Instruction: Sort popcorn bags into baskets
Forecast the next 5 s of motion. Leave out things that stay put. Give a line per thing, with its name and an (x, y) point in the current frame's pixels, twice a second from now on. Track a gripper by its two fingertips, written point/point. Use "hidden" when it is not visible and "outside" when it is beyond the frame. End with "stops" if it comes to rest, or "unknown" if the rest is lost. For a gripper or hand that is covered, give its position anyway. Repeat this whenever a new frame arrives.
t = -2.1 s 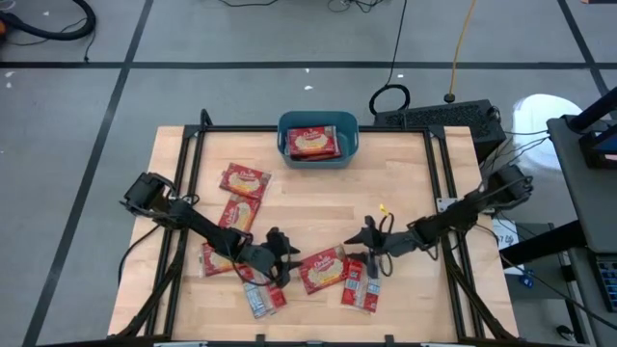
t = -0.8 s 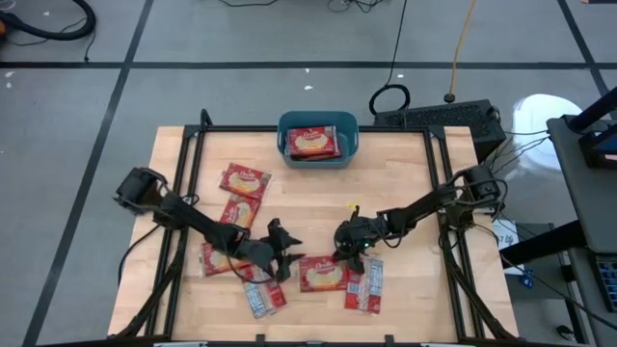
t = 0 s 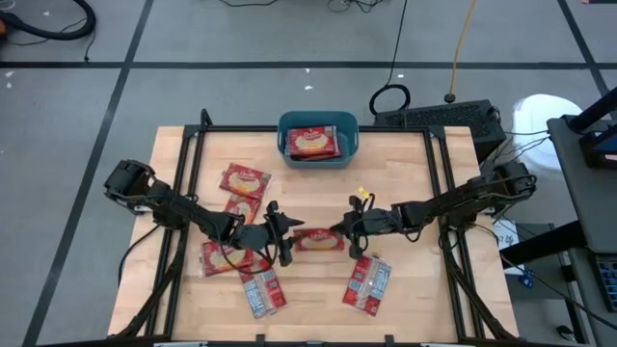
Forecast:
red popcorn bag: (319, 239) (319, 234) (318, 229) (315, 224) (313, 224) (315, 222) (323, 214) (331, 205) (321, 162) (312, 134) (309, 133)
robot's left gripper: (305, 223)/(308, 234) (300, 213)/(307, 231) (305, 221)/(309, 231) (308, 224)/(309, 226) (309, 223)/(309, 225) (309, 223)/(309, 226) (306, 218)/(310, 229) (292, 203)/(300, 219) (287, 206)/(294, 217) stops
robot's right gripper: (329, 229)/(329, 229) (329, 225)/(329, 225) (328, 225)/(328, 225) (329, 226)/(329, 221) (321, 227)/(321, 214) (323, 228)/(323, 220) (324, 224)/(324, 223) (340, 204)/(340, 202) (335, 151)/(335, 149) (318, 128)/(318, 126) (316, 129)/(316, 128)

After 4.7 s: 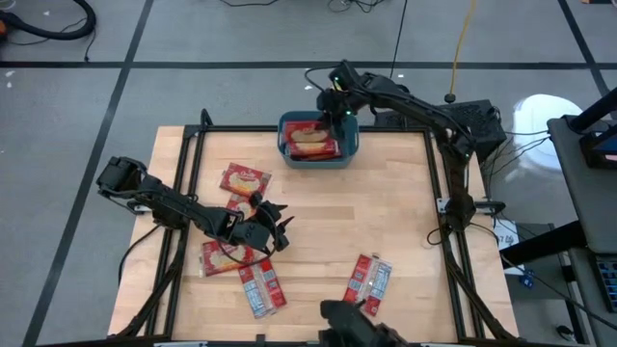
robot's left gripper: (288, 206)/(294, 216) (288, 206)/(294, 216) (289, 207)/(295, 218) (289, 207)/(295, 217) (289, 207)/(295, 217) (289, 206)/(295, 216) (289, 204)/(295, 214) (289, 204)/(295, 214) (289, 205)/(295, 215) (275, 211)/(281, 220) (257, 220)/(264, 229)
robot's right gripper: (315, 129)/(315, 128) (317, 129)/(317, 127) (314, 131)/(314, 129) (314, 126)/(315, 120) (313, 155)/(313, 153) (315, 137)/(315, 137) (312, 128)/(312, 128) (315, 141)/(316, 141) (351, 191)/(351, 190) (358, 224)/(358, 224) (355, 232)/(355, 232)

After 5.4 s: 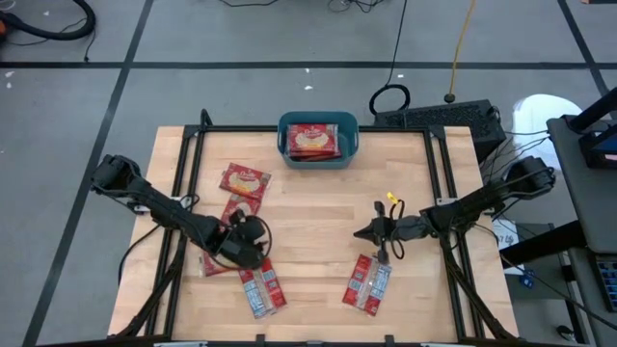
red popcorn bag: (367, 284) (366, 285) (363, 283) (359, 282) (353, 278) (343, 273) (334, 268) (332, 267) (325, 266) (323, 267) (326, 262)
robot's left gripper: (264, 231)/(269, 242) (284, 228)/(287, 240) (288, 231)/(291, 243) (291, 233)/(294, 245) (296, 229)/(300, 241) (299, 237)/(302, 249) (300, 242)/(302, 254) (301, 241)/(303, 253) (301, 251)/(302, 265) (301, 274)/(298, 290) (311, 268)/(308, 280)
robot's right gripper: (353, 235)/(353, 235) (367, 272)/(367, 269) (390, 290)/(387, 280) (385, 282)/(381, 272) (363, 276)/(363, 276) (350, 276)/(349, 272) (366, 270)/(363, 256) (359, 263)/(359, 259) (345, 254)/(345, 254) (345, 272)/(344, 267) (345, 278)/(343, 267)

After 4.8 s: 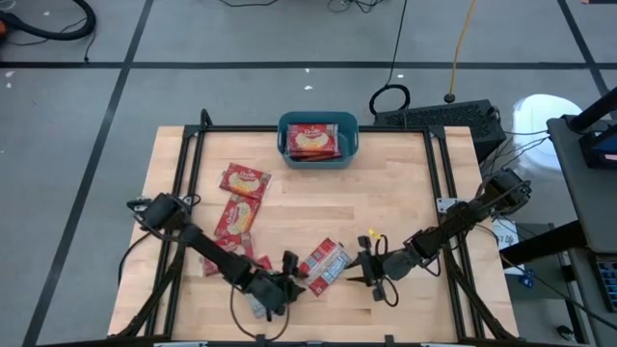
red popcorn bag: (324, 267) (329, 254) (329, 248) (327, 240) (326, 222) (327, 218) (327, 217) (326, 215) (326, 212) (326, 209) (326, 206)
robot's left gripper: (309, 276)/(306, 288) (312, 258)/(311, 271) (313, 255)/(312, 268) (312, 251)/(312, 264) (314, 228)/(316, 240) (311, 230)/(311, 234) (309, 214)/(310, 223) (312, 217)/(312, 224) (320, 223)/(321, 235) (316, 215)/(317, 220) (308, 213)/(308, 213)
robot's right gripper: (346, 278)/(344, 269) (343, 275)/(339, 263) (338, 263)/(336, 257) (333, 250)/(333, 250) (325, 239)/(325, 239) (339, 233)/(339, 229) (338, 230)/(339, 220) (338, 223)/(338, 223) (332, 221)/(332, 221) (331, 221)/(331, 221) (344, 215)/(345, 209)

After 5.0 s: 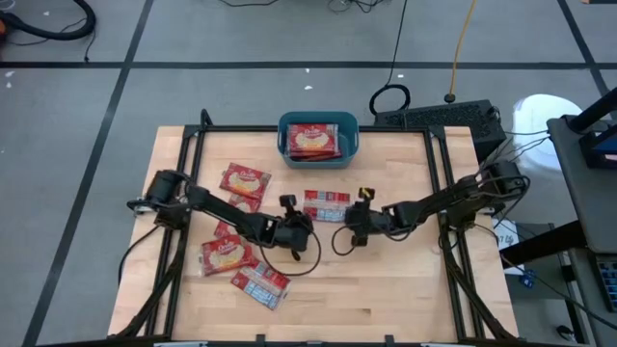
red popcorn bag: (326, 206) (324, 206) (323, 206) (325, 204) (327, 202) (327, 205) (332, 202) (344, 199) (351, 203) (351, 210) (350, 214)
robot's left gripper: (308, 213)/(308, 213) (294, 206)/(294, 213) (307, 207)/(302, 218) (303, 208)/(303, 209) (308, 203)/(308, 204) (309, 209)/(309, 210) (313, 207)/(313, 208) (323, 202)/(323, 203) (325, 215)/(324, 215) (324, 216)/(324, 217) (325, 210)/(325, 215)
robot's right gripper: (344, 215)/(345, 209) (345, 203)/(346, 200) (342, 208)/(342, 208) (341, 208)/(341, 208) (344, 207)/(346, 198) (338, 207)/(342, 193) (347, 217)/(350, 205) (359, 224)/(362, 212) (365, 208)/(367, 196) (361, 219)/(360, 207) (357, 214)/(357, 212)

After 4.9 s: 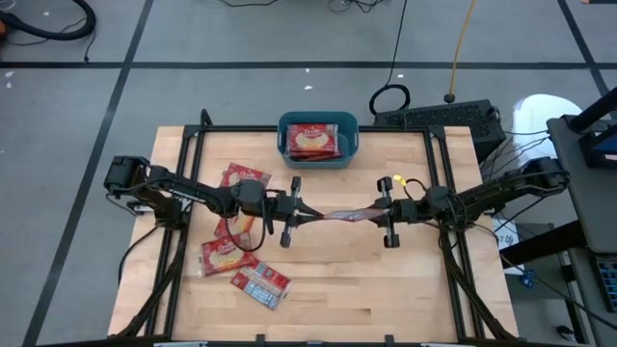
red popcorn bag: (351, 215) (348, 209) (347, 210) (346, 214) (339, 209) (335, 207) (334, 208) (337, 193) (338, 183) stops
robot's left gripper: (325, 215)/(324, 217) (323, 192)/(325, 210) (317, 187)/(321, 206) (327, 185)/(331, 204) (332, 193)/(336, 211) (330, 201)/(331, 204) (331, 207)/(331, 207) (326, 192)/(326, 192) (316, 179)/(316, 179) (318, 186)/(318, 187) (320, 187)/(320, 187)
robot's right gripper: (357, 215)/(357, 214) (353, 205)/(353, 204) (352, 208)/(352, 208) (352, 218)/(352, 218) (344, 210)/(344, 209) (340, 205)/(340, 204) (350, 202)/(351, 194) (361, 209)/(362, 199) (356, 203)/(357, 192) (351, 203)/(351, 191) (352, 198)/(353, 186)

